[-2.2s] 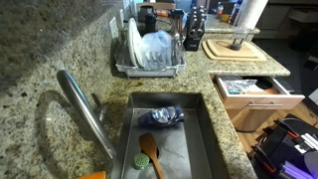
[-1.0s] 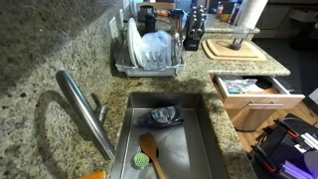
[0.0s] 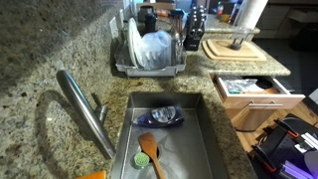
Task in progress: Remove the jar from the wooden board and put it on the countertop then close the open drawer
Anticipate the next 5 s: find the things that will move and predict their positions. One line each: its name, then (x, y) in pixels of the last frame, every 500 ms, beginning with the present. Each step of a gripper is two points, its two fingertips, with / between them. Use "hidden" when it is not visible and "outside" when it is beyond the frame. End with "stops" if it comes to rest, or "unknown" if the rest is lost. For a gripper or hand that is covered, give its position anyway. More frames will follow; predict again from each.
gripper: outside outside outside outside (257, 12)/(251, 5) (254, 17)/(248, 11) (251, 31)/(247, 26) (251, 36)/(246, 31) (249, 37)/(246, 33) (247, 39)/(246, 37) (245, 28)/(245, 28)

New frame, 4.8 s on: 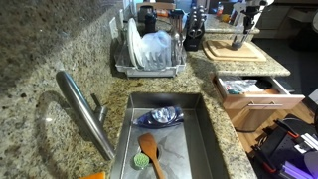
clear jar with dark lid: (239, 37) (240, 28) (239, 28) (223, 39) (209, 45) (203, 45) (199, 43) (202, 52) (198, 53) stops
gripper: (246, 34)/(245, 33) (249, 18)/(248, 17) (250, 19)/(248, 19) (242, 28)/(240, 28) (213, 42)/(212, 41) (210, 43)/(209, 43) (208, 41)/(206, 40) (211, 49)/(209, 48) (206, 50)/(205, 50) (210, 50)/(204, 47) (226, 39)/(212, 36)

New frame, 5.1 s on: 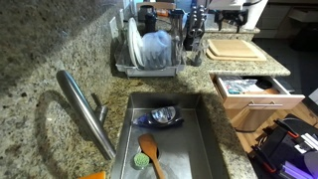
wooden drawer with metal handle: (255, 92) (255, 92) (255, 92) (255, 92) (255, 92) (255, 92) (254, 91) (250, 85) (248, 82) stops
gripper: (238, 31)/(221, 29) (279, 28)/(255, 33) (288, 56)/(266, 63) (282, 64)/(260, 69) (280, 97)/(259, 98) (278, 99)/(258, 100) (269, 111)/(252, 109) (255, 109)/(243, 102) (256, 93)/(249, 84) (256, 86)/(252, 76) (254, 90)/(246, 80)

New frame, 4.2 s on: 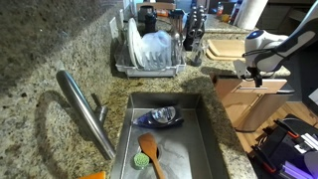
gripper: (257, 86)/(252, 77) (254, 87)/(248, 78) (253, 90)/(246, 80) (250, 92)/(241, 83) (246, 91)/(240, 82) (245, 93)/(240, 83) (239, 97)/(230, 88) (240, 99)/(231, 90) (240, 99)/(232, 90) (239, 98)/(233, 89) (230, 97)/(223, 89)

